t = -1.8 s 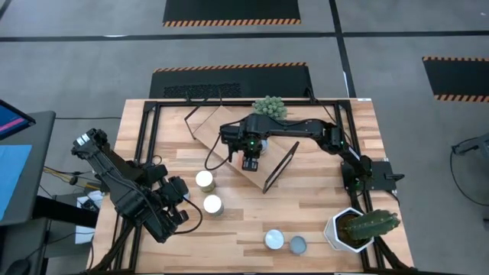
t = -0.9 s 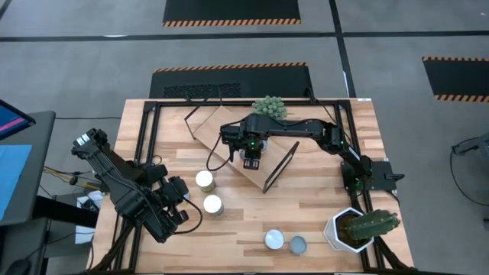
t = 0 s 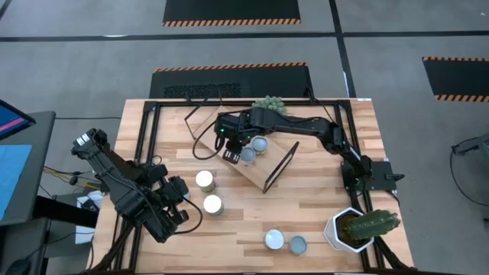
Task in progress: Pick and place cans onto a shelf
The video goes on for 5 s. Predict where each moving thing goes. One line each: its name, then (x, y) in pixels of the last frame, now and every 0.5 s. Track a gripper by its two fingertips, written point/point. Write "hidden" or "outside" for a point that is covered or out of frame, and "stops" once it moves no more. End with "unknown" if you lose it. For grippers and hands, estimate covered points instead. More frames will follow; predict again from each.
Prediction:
robot's left gripper: (186, 189)/(186, 189) (186, 188)/(186, 188) (186, 188)/(186, 188) (186, 188)/(186, 188) (187, 187)/(187, 187) (187, 187)/(187, 187) (187, 187)/(187, 187) (188, 186)/(188, 186) (188, 186)/(188, 186) (190, 186)/(190, 186) (196, 175)/(196, 175)
robot's right gripper: (229, 147)/(232, 141) (235, 144)/(237, 139) (237, 146)/(240, 141) (243, 152)/(245, 146) (245, 154)/(247, 148) (259, 169)/(260, 163) (263, 166)/(264, 160) (259, 165)/(260, 159) (261, 161)/(262, 155) (279, 177)/(281, 170) (290, 200)/(295, 193)

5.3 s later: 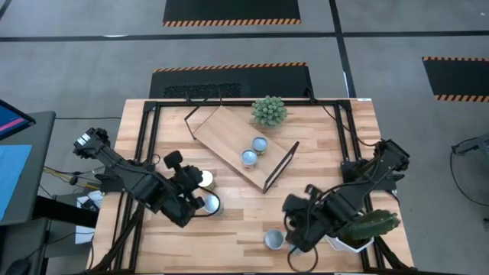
tall orange can: (274, 240) (273, 240) (273, 240) (272, 240) (269, 242) (266, 241) (253, 227) (238, 177) (231, 138) (230, 127) (231, 124)
robot's right gripper: (289, 220)/(292, 213) (280, 233)/(282, 227) (277, 237)/(279, 230) (277, 235)/(279, 228) (275, 233)/(277, 227) (268, 237)/(269, 234) (258, 221)/(258, 221) (240, 163)/(240, 163) (242, 120)/(242, 120) (238, 118)/(238, 118) (236, 115)/(236, 115)

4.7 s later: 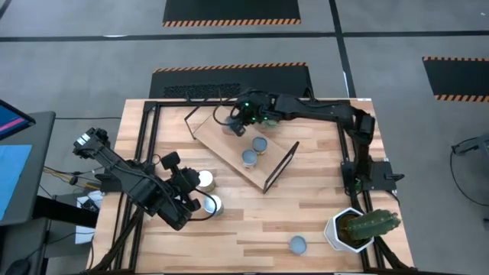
robot's left gripper: (199, 173)/(199, 173) (199, 174)/(199, 174) (199, 174)/(199, 174) (199, 175)/(199, 175) (201, 172)/(201, 172) (217, 171)/(217, 171) (210, 167)/(210, 174) (202, 179)/(203, 186) (204, 181)/(204, 188) (205, 182)/(205, 182) (212, 163)/(212, 163)
robot's right gripper: (237, 118)/(237, 118) (237, 114)/(237, 114) (240, 118)/(241, 117) (236, 115)/(238, 113) (260, 145)/(261, 141) (290, 163)/(292, 159) (306, 172)/(308, 169) (322, 171)/(324, 168) stops

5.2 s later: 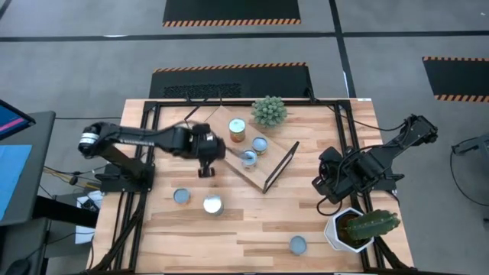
tall green can: hidden (214, 132) (219, 128) (220, 125) hidden hidden (219, 121) stops
robot's left gripper: (213, 151)/(213, 151) (213, 133)/(213, 133) (219, 127)/(219, 127) (218, 122)/(218, 122) (219, 119)/(220, 123) (220, 136)/(222, 140) (211, 186)/(211, 190) (208, 206)/(207, 211) (209, 205)/(209, 209) (208, 209)/(208, 214) (211, 206)/(211, 211)

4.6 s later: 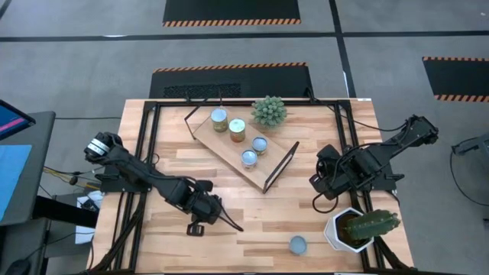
tall red and white can: hidden hidden (223, 172) (220, 146) (216, 139) hidden hidden hidden hidden hidden hidden
robot's left gripper: (209, 210)/(208, 215) (214, 200)/(214, 203) (225, 175)/(225, 175) (220, 146)/(220, 146) (211, 137)/(211, 137) (209, 130)/(209, 130) stops

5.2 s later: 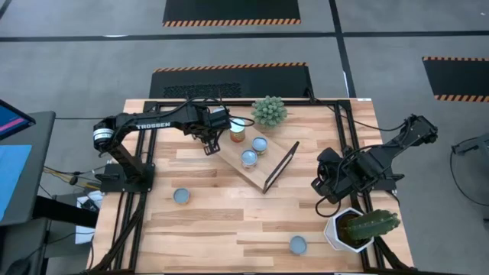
robot's left gripper: (209, 131)/(209, 133) (213, 126)/(215, 130) (215, 152)/(217, 156) (199, 178)/(199, 183) (191, 190)/(192, 194) (188, 190)/(189, 194) (188, 189)/(189, 193) (189, 187)/(190, 192) (185, 198)/(185, 203) stops
robot's right gripper: (318, 167)/(321, 165) (318, 166)/(320, 163) (302, 165)/(304, 162) (255, 136)/(257, 133) (247, 136)/(249, 133) (240, 138)/(242, 135) (238, 132)/(240, 129) (230, 130)/(232, 127) (280, 139)/(281, 135) (310, 145)/(312, 142) (319, 159)/(321, 155)

